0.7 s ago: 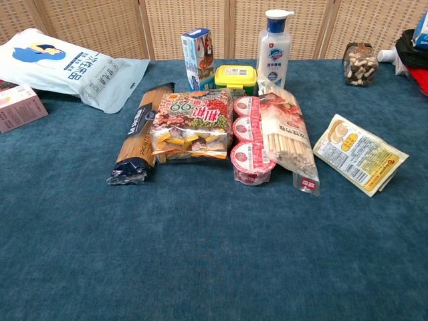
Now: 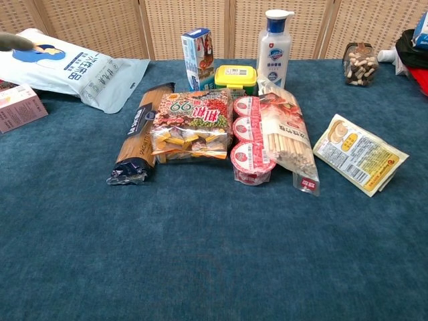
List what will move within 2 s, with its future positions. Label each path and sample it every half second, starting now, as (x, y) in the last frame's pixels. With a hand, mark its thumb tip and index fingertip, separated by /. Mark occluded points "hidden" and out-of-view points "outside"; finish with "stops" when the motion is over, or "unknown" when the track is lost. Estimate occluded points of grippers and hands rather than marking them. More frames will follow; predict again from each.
colorful snack bag: (192, 125) (192, 125) (194, 126) (204, 115) (217, 92)
five-fingered robot hand: (0, 124)/(34, 45) (114, 142)/(149, 72) (162, 144)/(193, 85) (187, 137)/(212, 79) (203, 114)/(223, 48)

